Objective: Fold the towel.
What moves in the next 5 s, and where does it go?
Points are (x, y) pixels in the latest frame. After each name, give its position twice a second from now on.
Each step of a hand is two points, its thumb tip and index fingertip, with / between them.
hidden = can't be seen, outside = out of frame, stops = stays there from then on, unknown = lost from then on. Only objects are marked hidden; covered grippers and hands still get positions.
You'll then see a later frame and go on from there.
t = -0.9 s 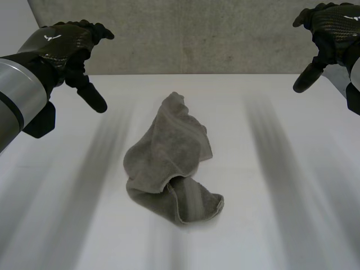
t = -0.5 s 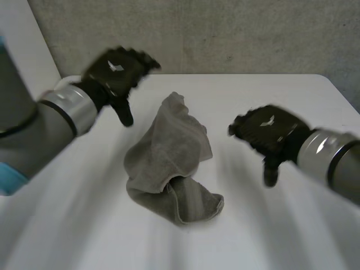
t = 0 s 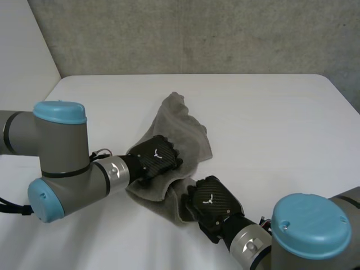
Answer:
gray towel: (170, 162) (201, 70) (187, 138) (180, 182) (184, 187) (184, 187) (185, 186) (206, 151) (209, 100) (178, 37) (174, 79)
left robot hand: (163, 178)/(181, 162) (114, 30)/(119, 10) (122, 110)/(133, 63) (135, 165)/(159, 114) (158, 189)/(196, 162) (158, 190)/(191, 171) (168, 176)/(188, 165) (102, 111)/(117, 103) (50, 64)/(64, 58) outside (94, 105)/(100, 98)
right robot hand: (200, 223)/(186, 204) (272, 44)/(266, 22) (266, 121)/(252, 101) (267, 182)/(248, 164) (276, 205)/(259, 189) (277, 207)/(260, 190) (277, 207)/(260, 191) (319, 122)/(306, 110) (350, 58)/(341, 50) outside (262, 120)/(249, 109)

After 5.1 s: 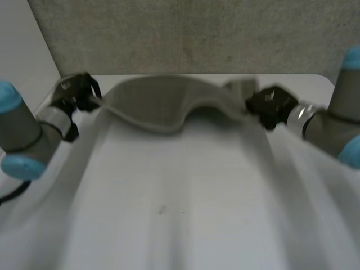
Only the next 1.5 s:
gray towel: (176, 102) (193, 132) (196, 143) (196, 149)
left robot hand: (94, 105)/(100, 98) (64, 137)/(72, 132) (75, 141)/(83, 124) (97, 138)/(104, 105)
right robot hand: (262, 120)/(249, 109) (317, 151)/(298, 137) (317, 149)/(298, 127) (304, 139)/(286, 108)

